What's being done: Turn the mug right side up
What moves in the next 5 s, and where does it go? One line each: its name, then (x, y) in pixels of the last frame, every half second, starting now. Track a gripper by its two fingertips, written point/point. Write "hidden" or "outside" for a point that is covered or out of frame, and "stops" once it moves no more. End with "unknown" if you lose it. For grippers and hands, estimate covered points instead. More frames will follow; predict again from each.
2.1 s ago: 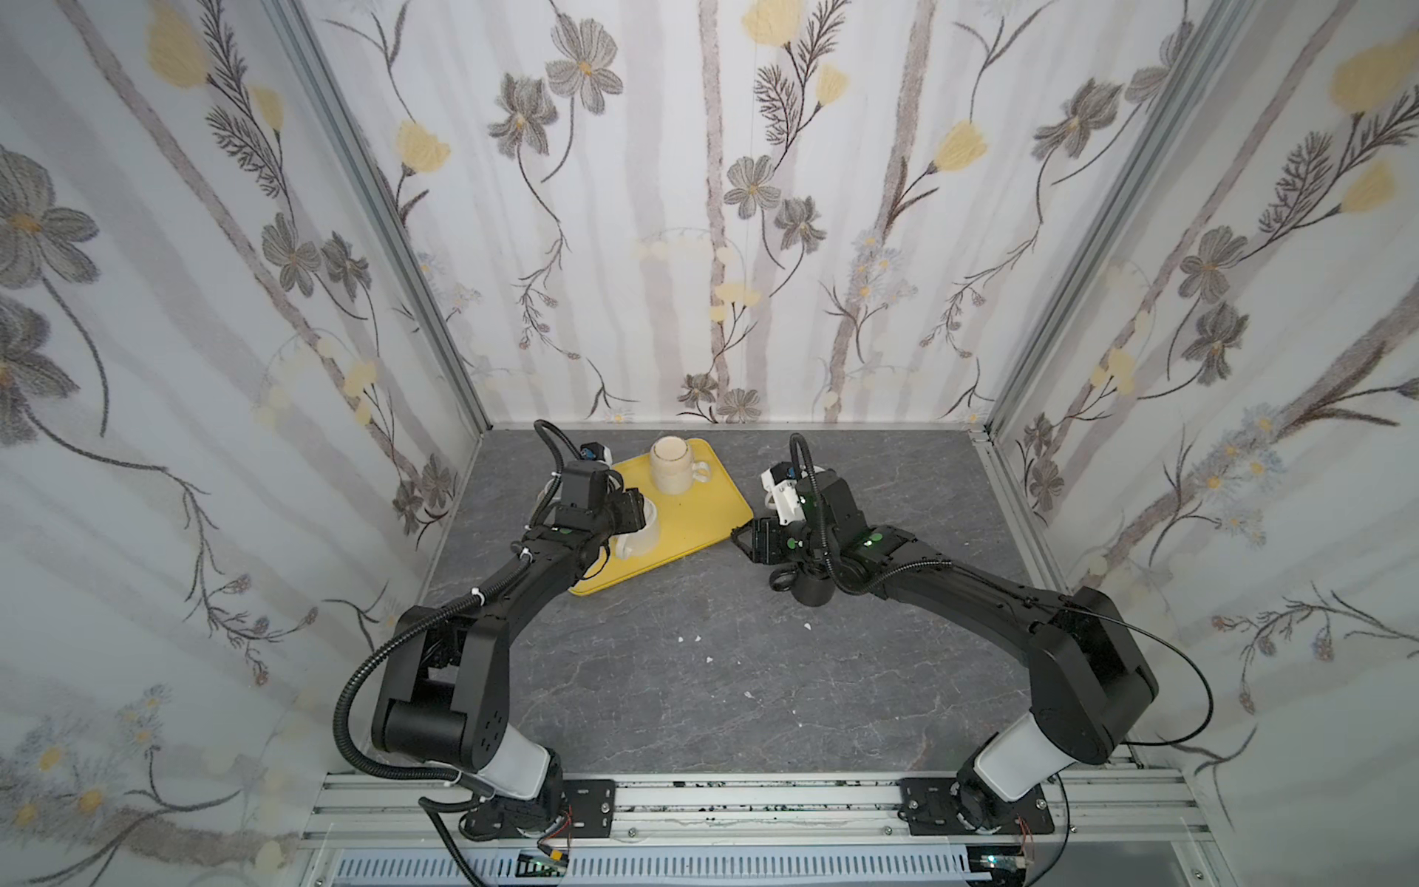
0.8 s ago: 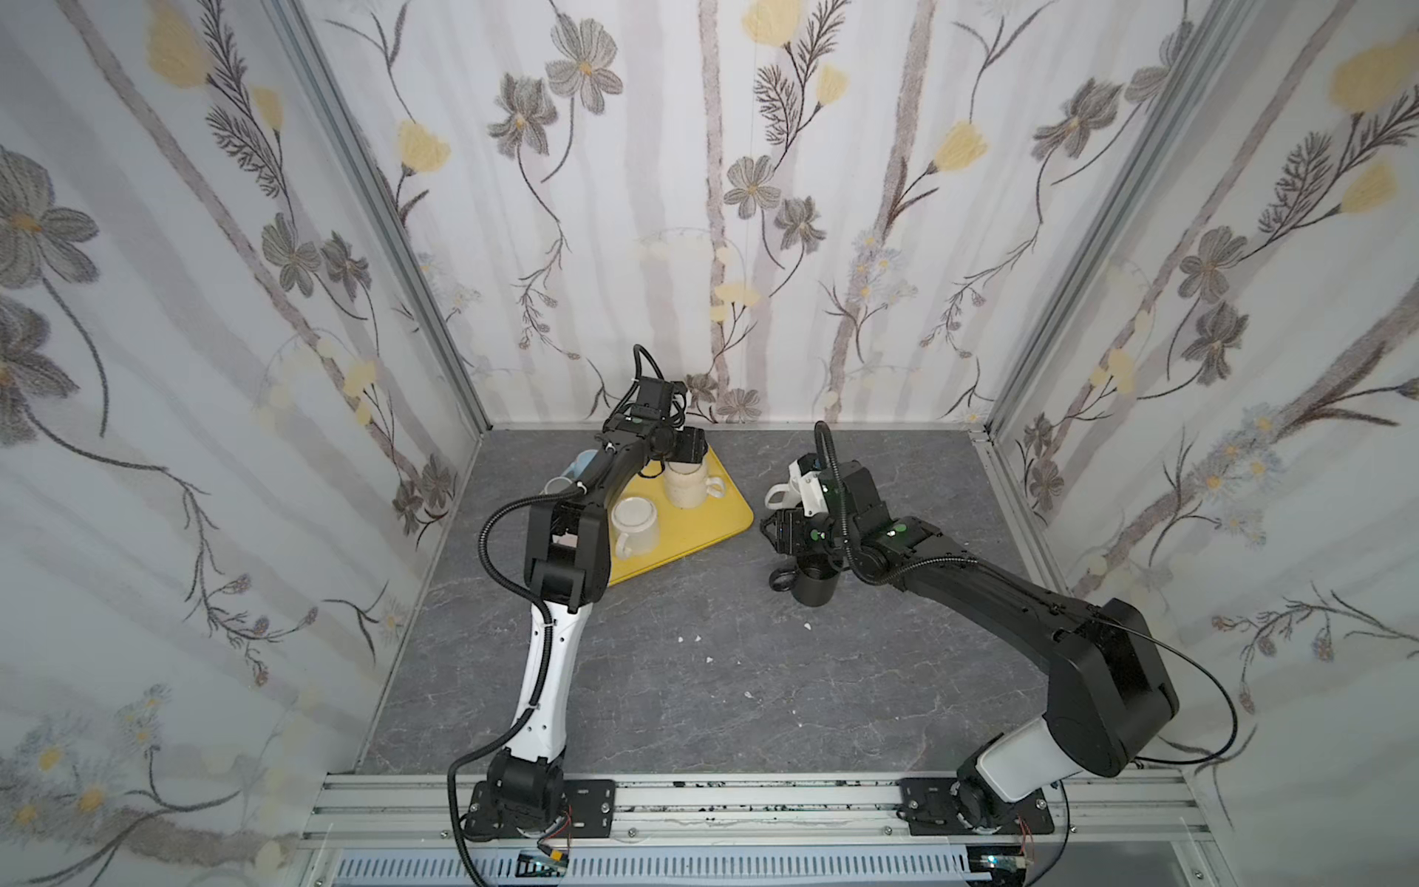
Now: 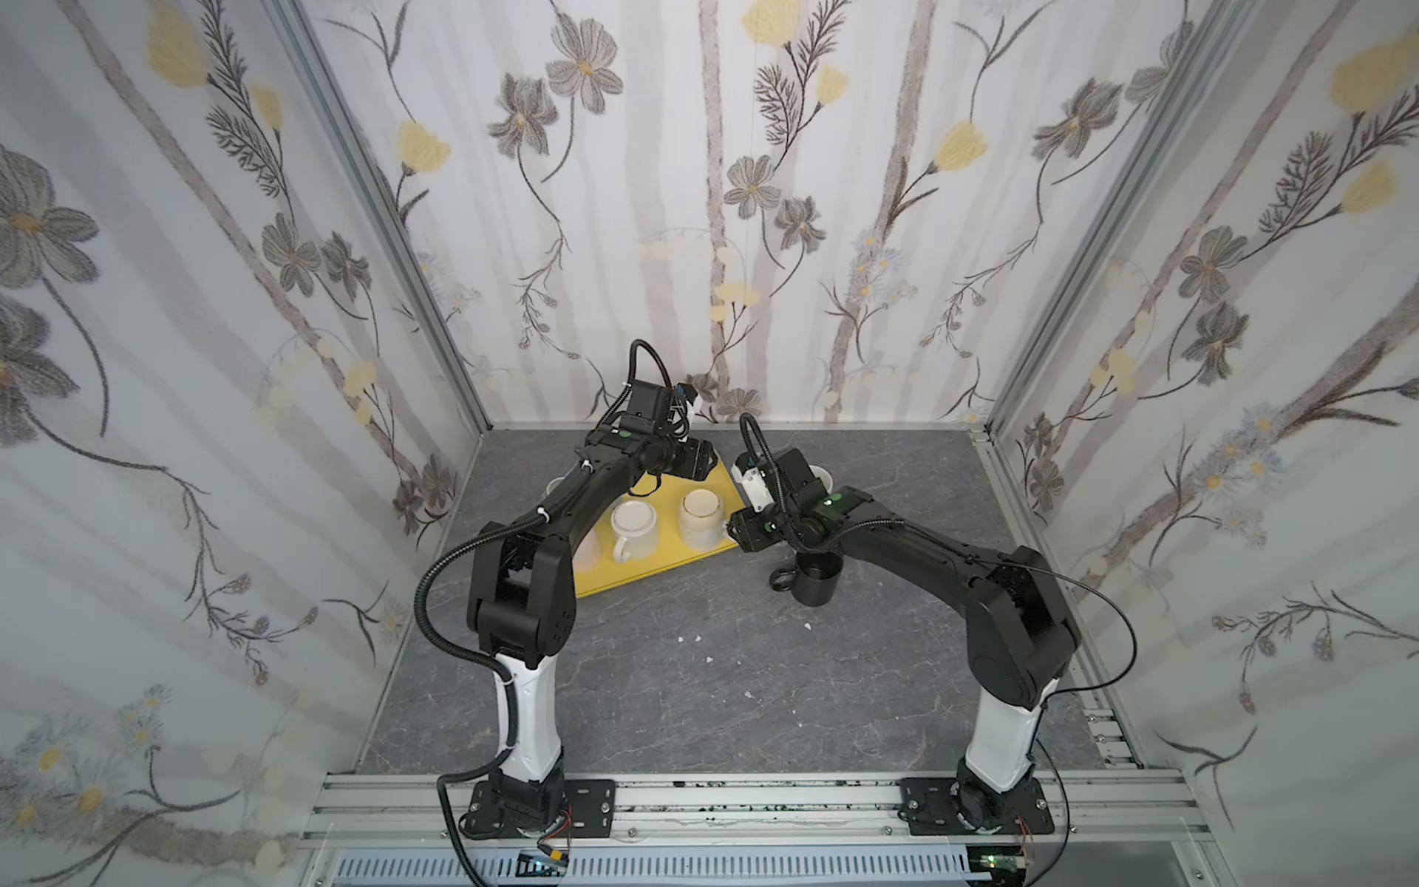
cream speckled mug: (703, 519) (703, 519) (693, 516) (688, 512) (682, 507) (678, 507) (681, 510) (682, 512) (688, 505) (682, 470) (676, 435)
robot's left gripper: (689, 457)/(719, 463) (663, 527)/(693, 526) (658, 527)/(688, 525) (652, 525)/(683, 522) (643, 523)/(673, 519) (642, 545)/(671, 539) (644, 545)/(671, 538) (642, 548)/(669, 541) (640, 550)/(668, 543) (644, 546)/(669, 539) (647, 495)/(663, 492)
robot's right gripper: (730, 531)/(755, 519) (722, 532)/(746, 516) (714, 536)/(728, 524) (713, 529)/(716, 526) (699, 512)/(704, 508) (698, 522)/(702, 519) (699, 535)/(710, 527) (703, 532)/(705, 530) (705, 526)/(710, 523) (697, 502)/(702, 501) (687, 461)/(691, 460)

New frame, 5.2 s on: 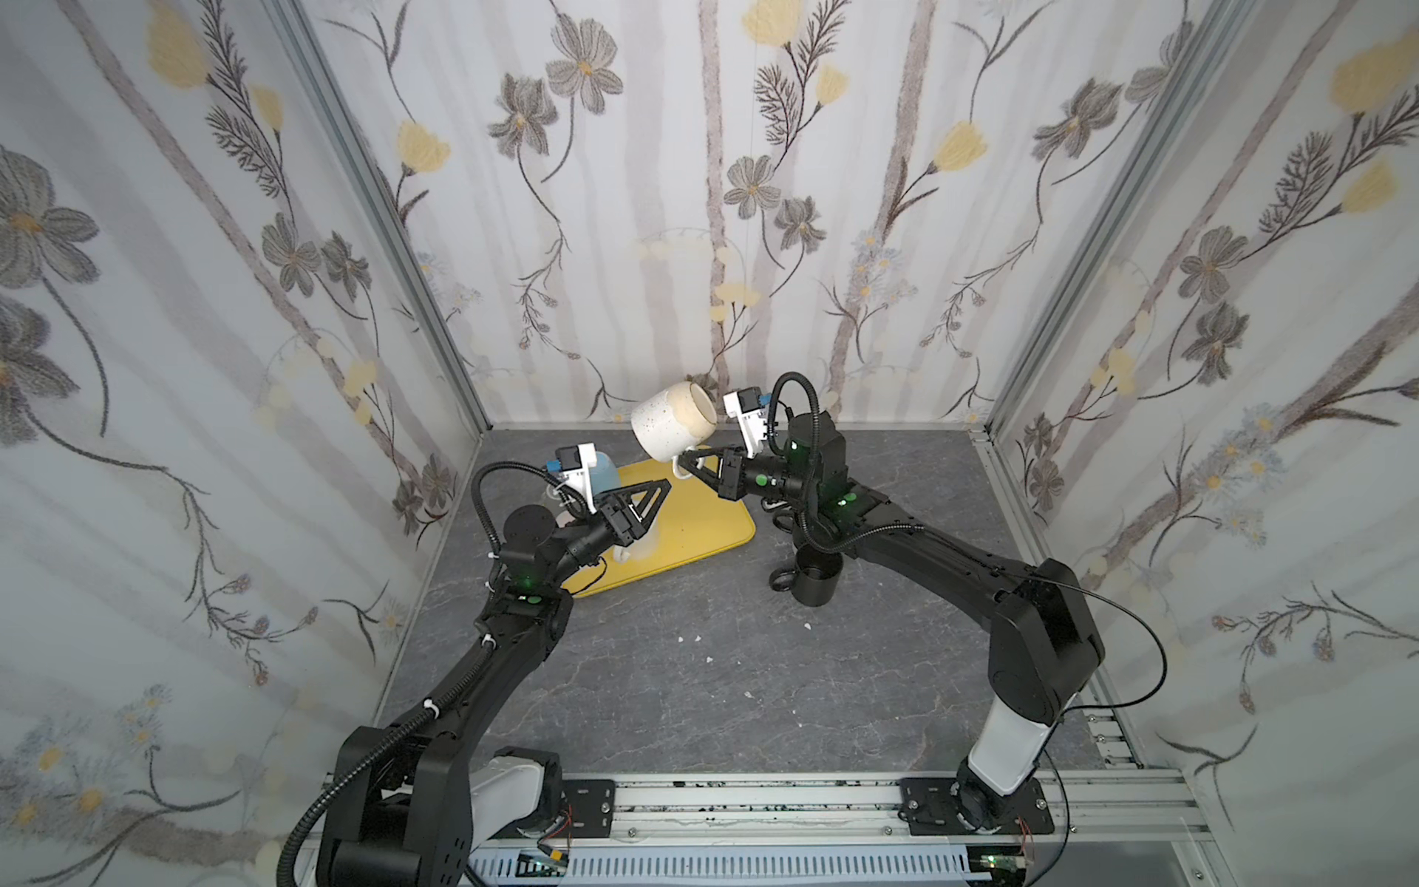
cream speckled mug: (674, 421) (671, 419) (665, 419) (666, 419) (674, 426) (705, 460) (737, 494) (782, 553) (824, 614) stops
robot's left gripper: (653, 484)/(666, 482) (662, 474)/(669, 472) (671, 464)/(679, 462) (679, 454)/(680, 454) (682, 465)/(682, 465) (678, 475)/(680, 475) (706, 514)/(710, 515) (767, 581)/(771, 587) (789, 626)/(792, 633) stops
robot's right gripper: (683, 459)/(686, 458) (678, 461)/(680, 459) (672, 461)/(675, 460) (669, 455)/(671, 453) (675, 463)/(680, 460) (706, 453)/(719, 449) (789, 451)/(807, 449) (857, 487)/(877, 490) (865, 507)/(885, 512) (867, 517)/(887, 522) (865, 525)/(884, 529)

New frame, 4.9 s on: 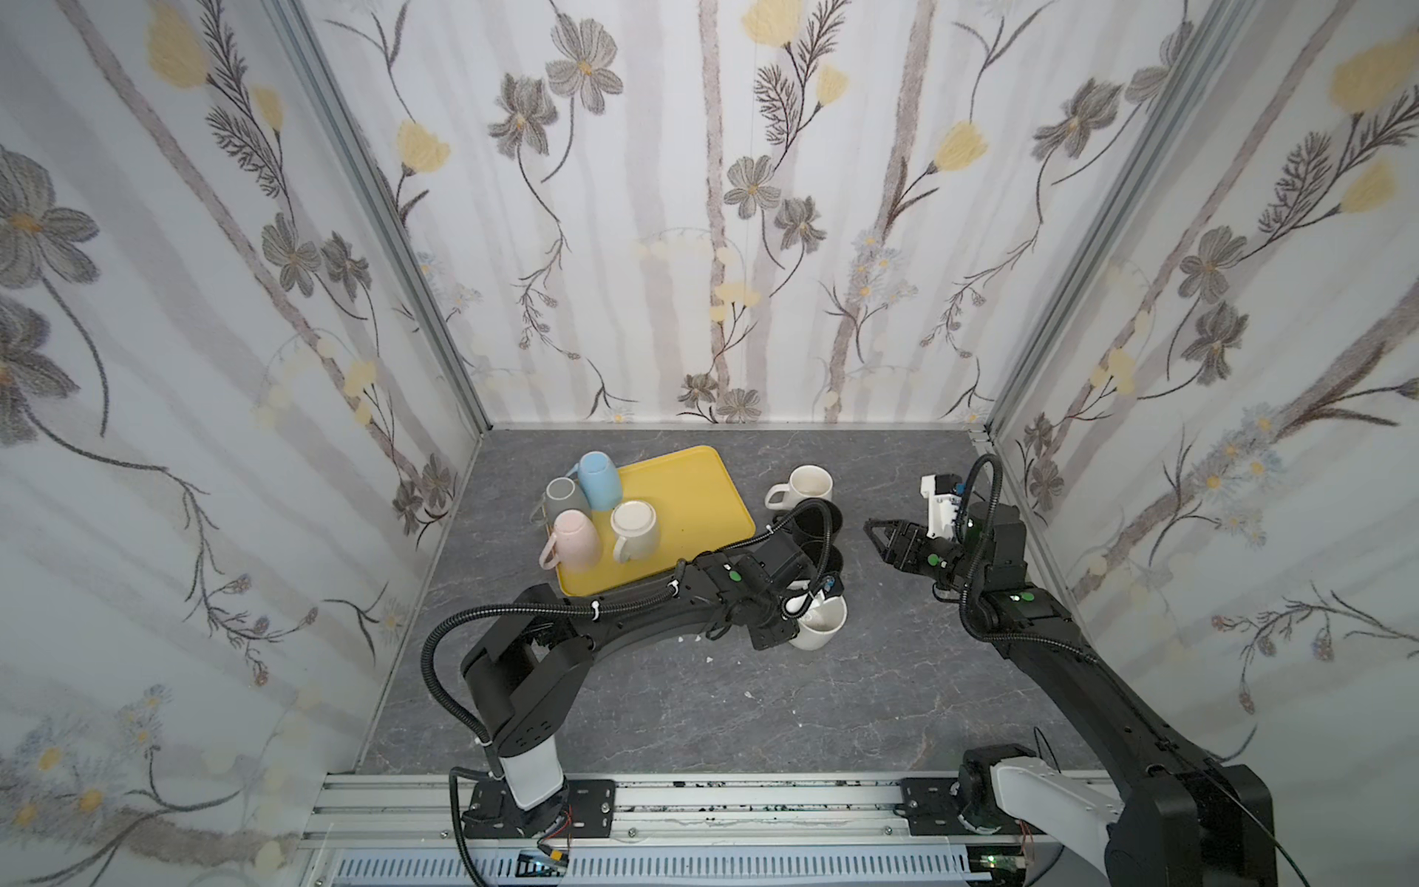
white mug with red interior: (634, 528) (634, 528) (634, 528) (634, 528) (634, 528) (638, 518) (642, 507) (646, 497) (660, 477) (674, 456) (707, 412)
robot's left gripper: (787, 620)/(789, 627) (776, 587)/(786, 613) (700, 525)/(728, 545) (601, 527)/(630, 522) (611, 538)/(640, 530) (624, 537)/(648, 530) (627, 531)/(648, 529) (629, 530)/(643, 529) (644, 526)/(648, 526) (664, 495)/(668, 494) (702, 449)/(705, 450)
robot's right gripper: (866, 525)/(884, 530) (862, 525)/(879, 530) (807, 525)/(826, 523) (720, 568)/(743, 561) (664, 543)/(687, 537) (676, 541)/(698, 536) (704, 549)/(726, 544) (713, 555)/(736, 549) (717, 549)/(740, 543) (740, 515)/(758, 513) (737, 471)/(744, 467)

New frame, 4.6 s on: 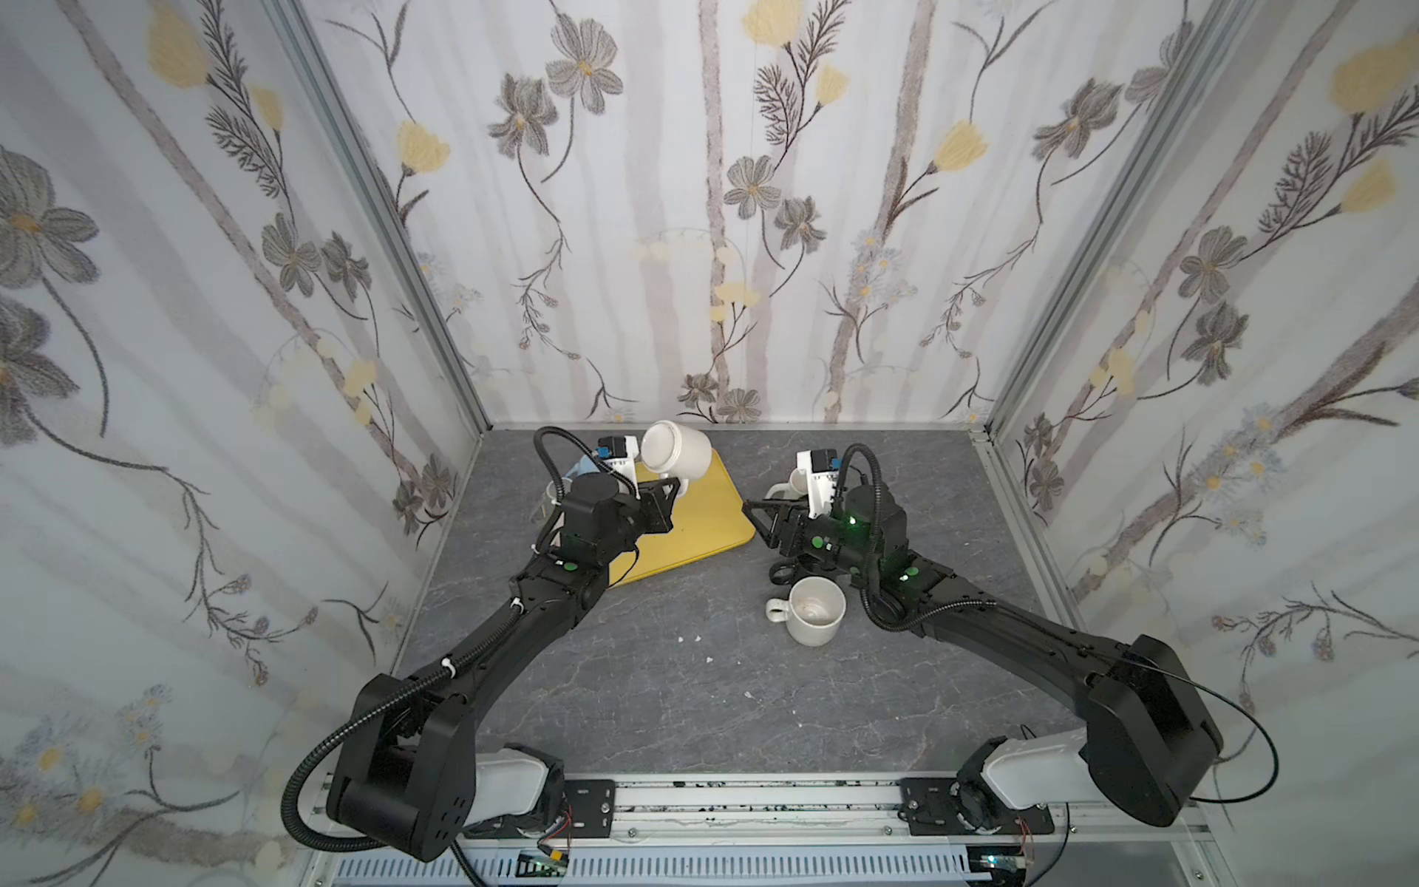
white mug with red interior: (676, 452) (714, 412) (741, 412) (742, 409) (749, 404) (776, 395) (847, 415) (886, 468) (876, 492) (854, 492) (846, 492)
robot's left gripper: (672, 482)/(675, 482) (712, 449)/(714, 449) (733, 450)/(735, 451) (737, 447)/(739, 448) (746, 449)/(750, 451) (754, 460)/(764, 467) (732, 474)/(743, 478) (724, 483)/(733, 485) (711, 493)/(719, 496) stops
robot's right gripper: (743, 507)/(761, 505) (735, 467)/(740, 463) (743, 452)/(742, 450) (746, 449)/(745, 448) (756, 443)/(755, 442) (779, 430)/(779, 429) (854, 447)/(857, 447) (900, 491)/(904, 491) (891, 526)/(895, 525) (866, 516)/(869, 513) (867, 528)/(887, 513)

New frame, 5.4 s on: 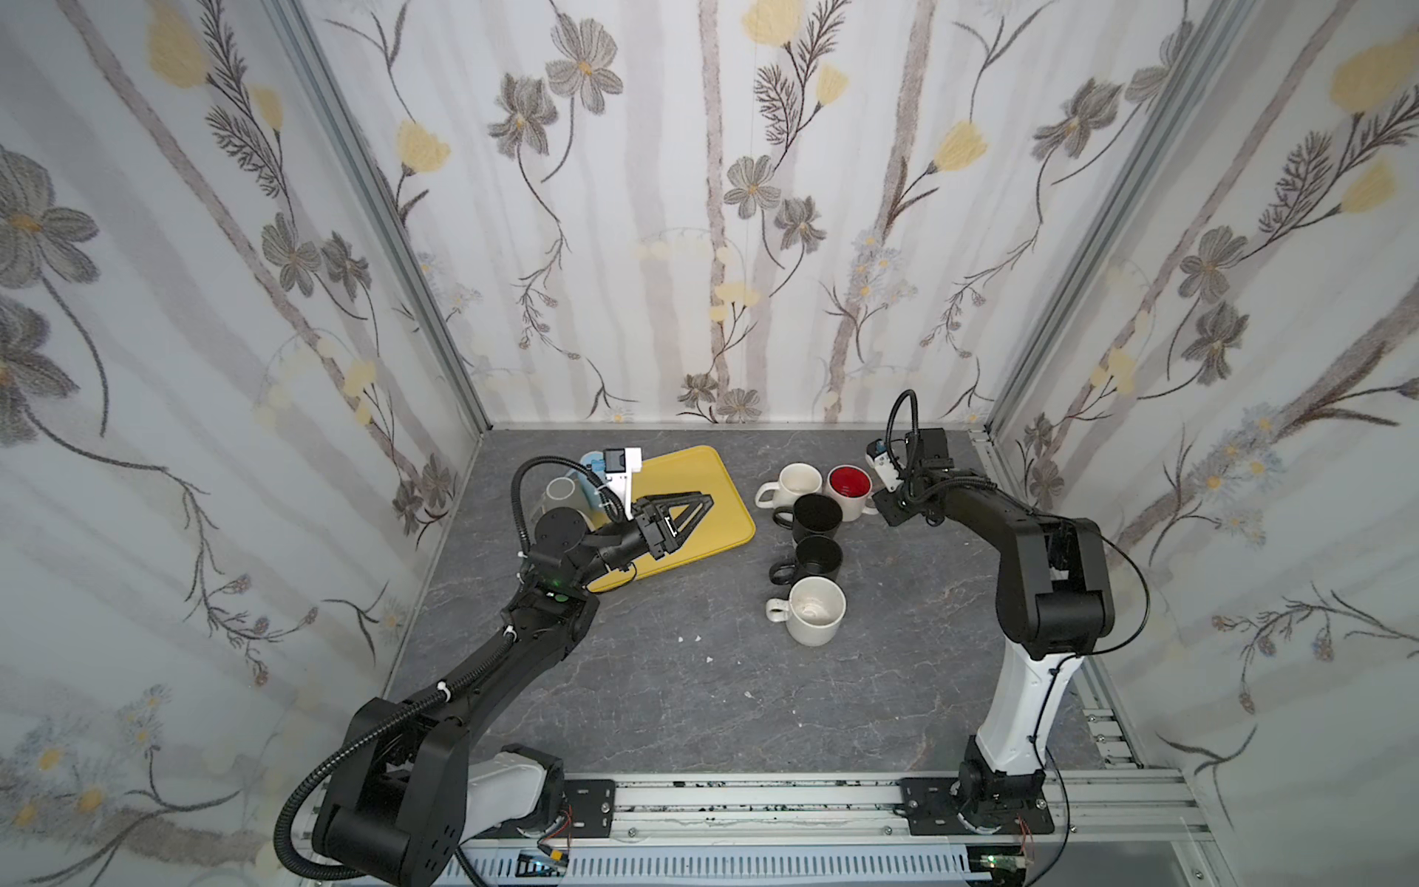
pink mug: hidden hidden (570, 541) (570, 541) (574, 543) (608, 546) (639, 542) (640, 536) (645, 531) (649, 525) (649, 518)
robot's left gripper: (699, 494)/(709, 498) (692, 492)/(704, 495) (569, 489)/(597, 474) (525, 538)/(547, 515) (546, 546)/(564, 523) (606, 559)/(623, 538) (624, 543)/(640, 523) (563, 561)/(585, 537) (558, 588)/(581, 562) stops
robot's right gripper: (880, 507)/(901, 495) (880, 500)/(901, 489) (874, 496)/(898, 486) (840, 478)/(864, 472) (746, 511)/(769, 501) (691, 535)/(713, 523) (653, 571)/(676, 556) (627, 572)/(655, 558) (649, 555)/(669, 545) (666, 537)/(683, 528) (670, 532)/(674, 529)

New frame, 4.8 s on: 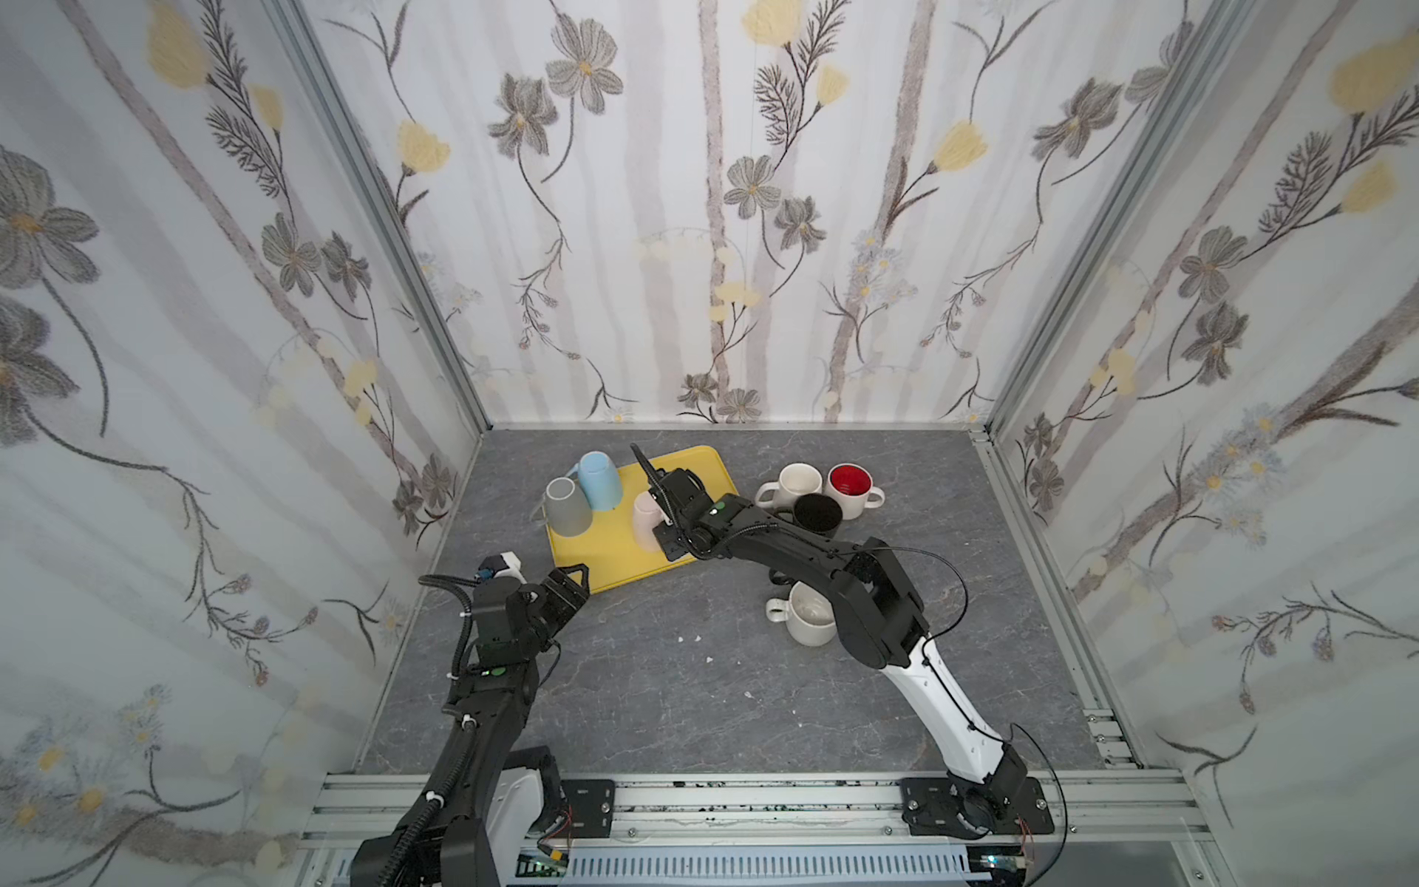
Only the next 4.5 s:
pink mug: (652, 521) (646, 513) (640, 505) (636, 481) (640, 463) (650, 463) (667, 457) (681, 446) (800, 451) (901, 475)
robot's left gripper: (562, 594)/(584, 568) (567, 594)/(589, 569) (592, 585)/(614, 565) (608, 558)/(634, 552) (622, 518)/(649, 515) (646, 499)/(668, 499) (668, 491)/(677, 492) (691, 484)/(694, 484) (777, 474)/(780, 475) (889, 511)/(893, 512)
robot's right gripper: (670, 533)/(680, 527) (666, 533)/(667, 532) (666, 518)/(667, 517) (665, 480)/(667, 479) (660, 482)/(662, 482) (669, 484)/(670, 484) (680, 483)/(681, 483) (710, 481)/(721, 483) (858, 472)/(878, 478) (942, 525)/(966, 538)

